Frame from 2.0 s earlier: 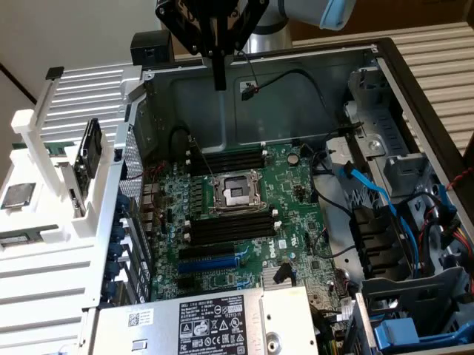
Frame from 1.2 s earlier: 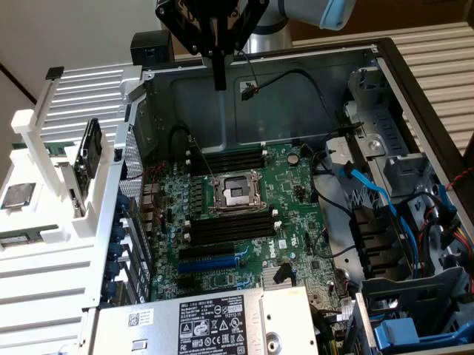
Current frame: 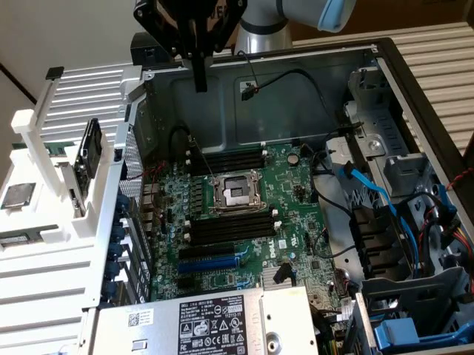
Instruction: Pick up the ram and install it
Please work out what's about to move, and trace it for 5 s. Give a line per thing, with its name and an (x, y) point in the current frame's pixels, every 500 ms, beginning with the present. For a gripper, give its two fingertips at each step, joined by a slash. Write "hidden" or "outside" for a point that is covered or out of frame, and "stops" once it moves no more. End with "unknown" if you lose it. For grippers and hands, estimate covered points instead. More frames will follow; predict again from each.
black robot gripper: (199, 92)/(204, 91) (181, 93)/(187, 92) (164, 95)/(170, 94) (146, 97)/(152, 96) (128, 99)/(134, 98) (110, 101)/(116, 100) (92, 103)/(98, 102) (74, 105)/(80, 104) (57, 106)/(63, 105) (40, 106)/(45, 105) (21, 106)/(27, 105)

